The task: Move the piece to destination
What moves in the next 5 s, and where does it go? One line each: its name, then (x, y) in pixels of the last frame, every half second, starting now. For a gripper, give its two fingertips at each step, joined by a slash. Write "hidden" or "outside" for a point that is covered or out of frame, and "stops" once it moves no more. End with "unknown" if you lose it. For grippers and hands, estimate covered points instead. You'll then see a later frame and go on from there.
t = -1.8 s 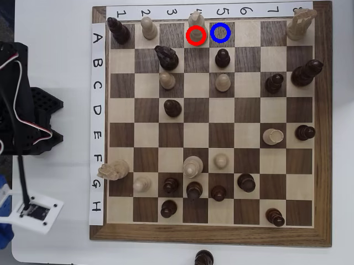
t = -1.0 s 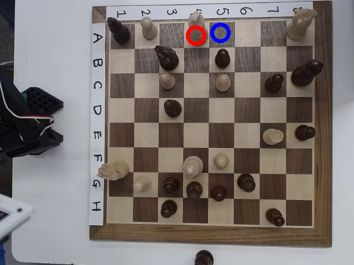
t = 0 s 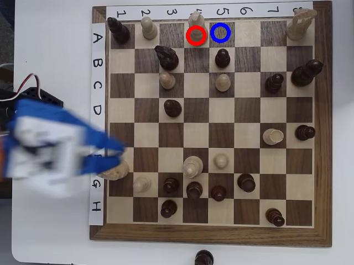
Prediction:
gripper: (124, 156)/(124, 156) (139, 82)/(139, 82) (146, 50)/(147, 52) (156, 36)/(159, 45) (160, 12)/(171, 37) (169, 2)/(185, 34) (179, 5)/(193, 36) (185, 4)/(200, 36) (191, 2)/(207, 36) outside/(210, 34) (198, 2)/(213, 37)

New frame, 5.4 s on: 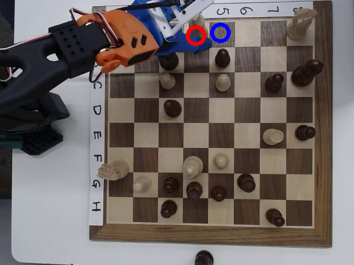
light wooden chess king: (197, 29) (197, 28) (198, 25) (199, 20) (207, 23) (217, 27) (221, 27) stops
gripper: (199, 4)/(212, 34) (199, 4)/(207, 23) (200, 6)/(204, 16) (204, 1)/(208, 11) (215, 2)/(218, 12) (225, 6)/(228, 16) (231, 4)/(234, 14) (231, 6)/(234, 16) (232, 5)/(238, 22) outside/(248, 28) outside/(239, 0)

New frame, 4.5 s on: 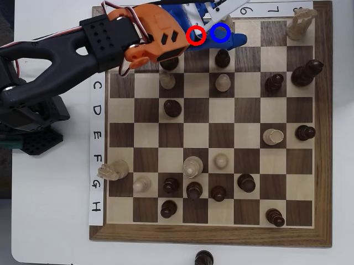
gripper: outside/(248, 28) outside/(239, 0) (187, 10)/(211, 46) (182, 132)/(194, 157) (109, 247)/(110, 264) (32, 264)/outside (17, 237)/(12, 251) (32, 215)/(31, 218) (33, 213)/(33, 213) (36, 213)/(36, 213) (37, 213)/(37, 213)

